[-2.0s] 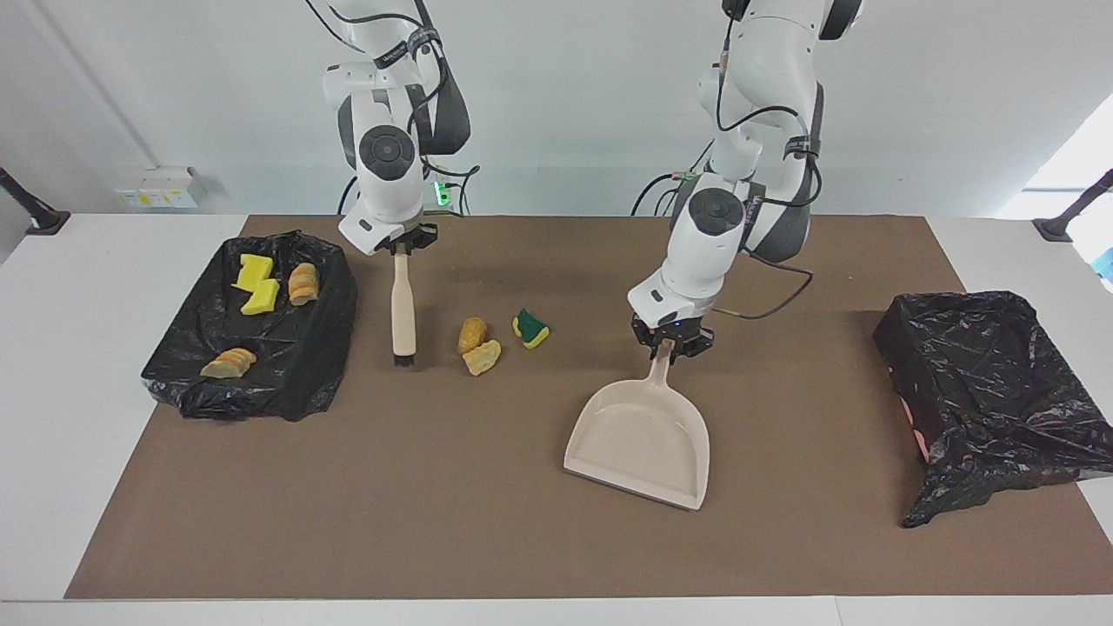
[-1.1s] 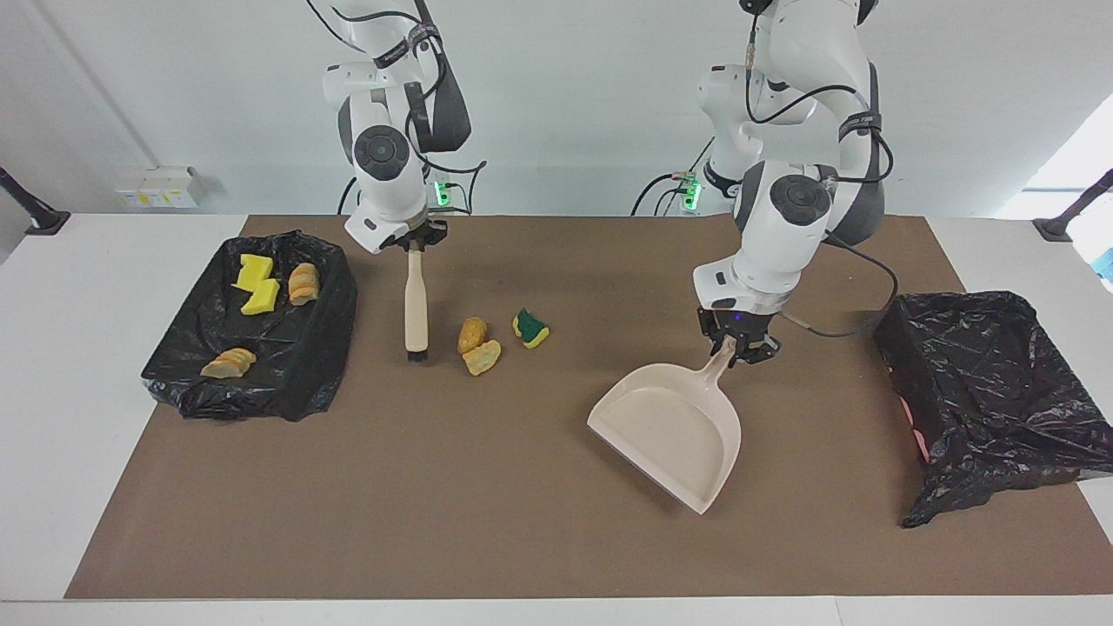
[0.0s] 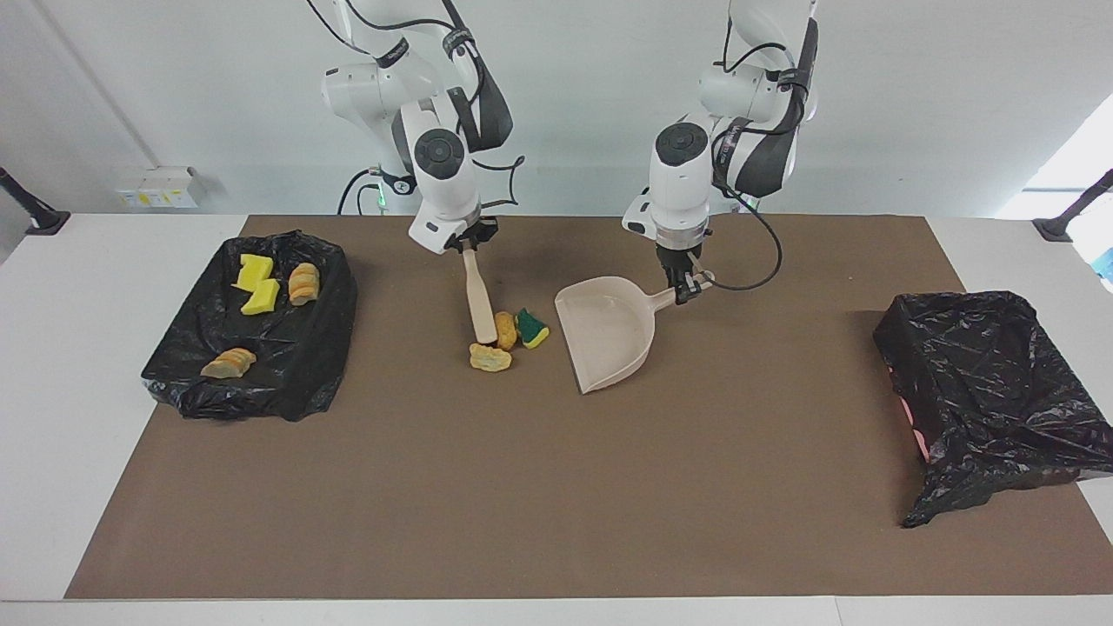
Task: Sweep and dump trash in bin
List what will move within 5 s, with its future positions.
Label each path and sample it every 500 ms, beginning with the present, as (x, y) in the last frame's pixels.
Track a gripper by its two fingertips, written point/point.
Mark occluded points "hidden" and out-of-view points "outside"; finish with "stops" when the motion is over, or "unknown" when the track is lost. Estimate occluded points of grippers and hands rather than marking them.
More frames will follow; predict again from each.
beige dustpan: (612, 330) (600, 337) (598, 337) (598, 339) (597, 339) (612, 351) (653, 374) (770, 386) (863, 375) (956, 346) (1026, 340)
beige hand brush: (478, 292) (541, 287) (547, 288) (521, 313) (534, 314) (546, 290) (523, 267) (537, 249) stops
green and yellow sponge: (532, 329) (597, 322) (600, 322) (602, 322) (606, 318) (625, 325) (666, 346) (778, 359) (868, 350) (958, 323) (1031, 318)
golden brown bread piece: (504, 329) (569, 320) (574, 320) (575, 323) (583, 324) (604, 334) (640, 354) (748, 364) (835, 353) (923, 325) (981, 326)
pale yellow bread piece: (490, 356) (520, 356) (515, 356) (529, 352) (562, 351) (605, 366) (645, 389) (759, 404) (849, 394) (942, 365) (1001, 366)
robot's left gripper: (674, 291)/(681, 302) (662, 301)/(667, 313) (660, 307)/(665, 318) (660, 301)/(667, 313) (660, 296)/(668, 307) (669, 307)/(676, 319) (734, 335)/(743, 348) (854, 342)/(865, 357) (967, 332)/(979, 347) (1095, 293)/(1109, 307) outside
robot's right gripper: (457, 250)/(468, 248) (528, 242)/(539, 240) (497, 237)/(509, 235) (448, 281)/(460, 280) (526, 263)/(538, 259) (534, 251)/(545, 248) (524, 213)/(536, 213) (531, 204)/(543, 204) (536, 209)/(547, 208) (535, 216)/(548, 216) (530, 215)/(571, 213)

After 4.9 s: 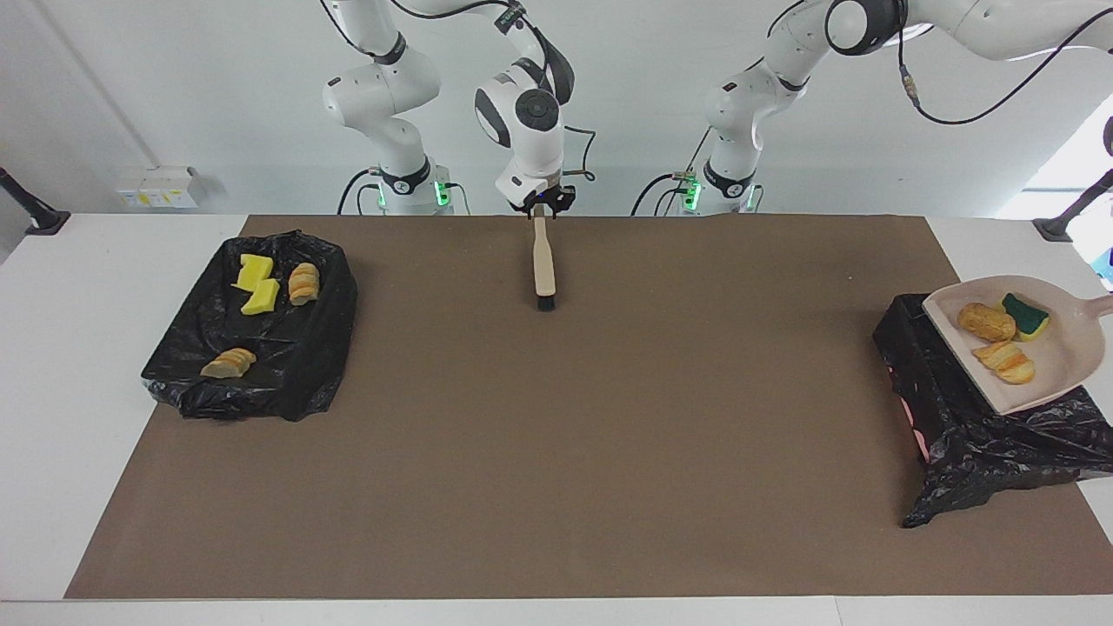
beige dustpan: (1019, 341) (1067, 339) (1077, 341) (1070, 329) (1038, 325) (943, 358) (817, 411) (724, 415) (629, 410) (583, 410) (576, 412)
green and yellow sponge: (1026, 317) (1059, 329) (1052, 344) (998, 357) hidden hidden (970, 362) stops
golden brown bread piece: (986, 322) (955, 353) (939, 369) stops
pale yellow bread piece: (1003, 362) (987, 390) (979, 405) stops
robot's left gripper: outside outside outside outside (1111, 259)/outside (951, 306)/(970, 317) (813, 327)/(832, 331) (669, 333)/(686, 335) (574, 331)/(589, 332) (569, 345)/(591, 344) (623, 364)/(673, 358)
robot's right gripper: (530, 215)/(568, 213) (512, 231)/(558, 230) (455, 236)/(508, 236) (382, 243)/(438, 242) (301, 225)/(361, 226) (272, 202)/(331, 203) (260, 204)/(322, 204) stops

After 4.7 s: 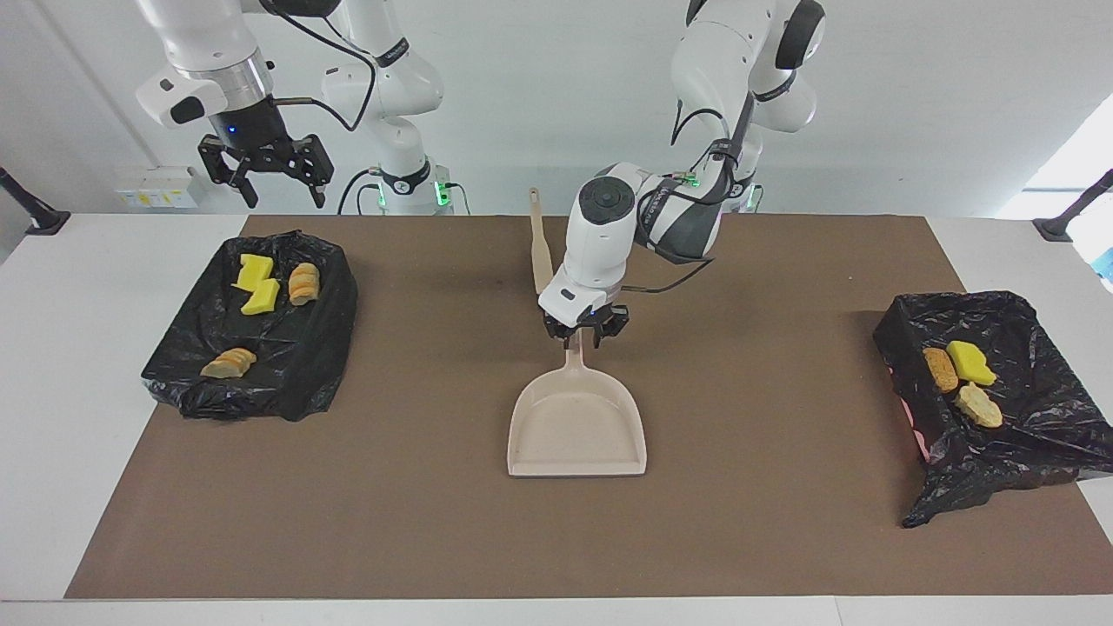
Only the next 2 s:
robot's left gripper: (574, 349)/(612, 347) (670, 372)/(721, 368) (789, 347)/(845, 350) (854, 289)/(913, 294) (851, 265)/(910, 270)

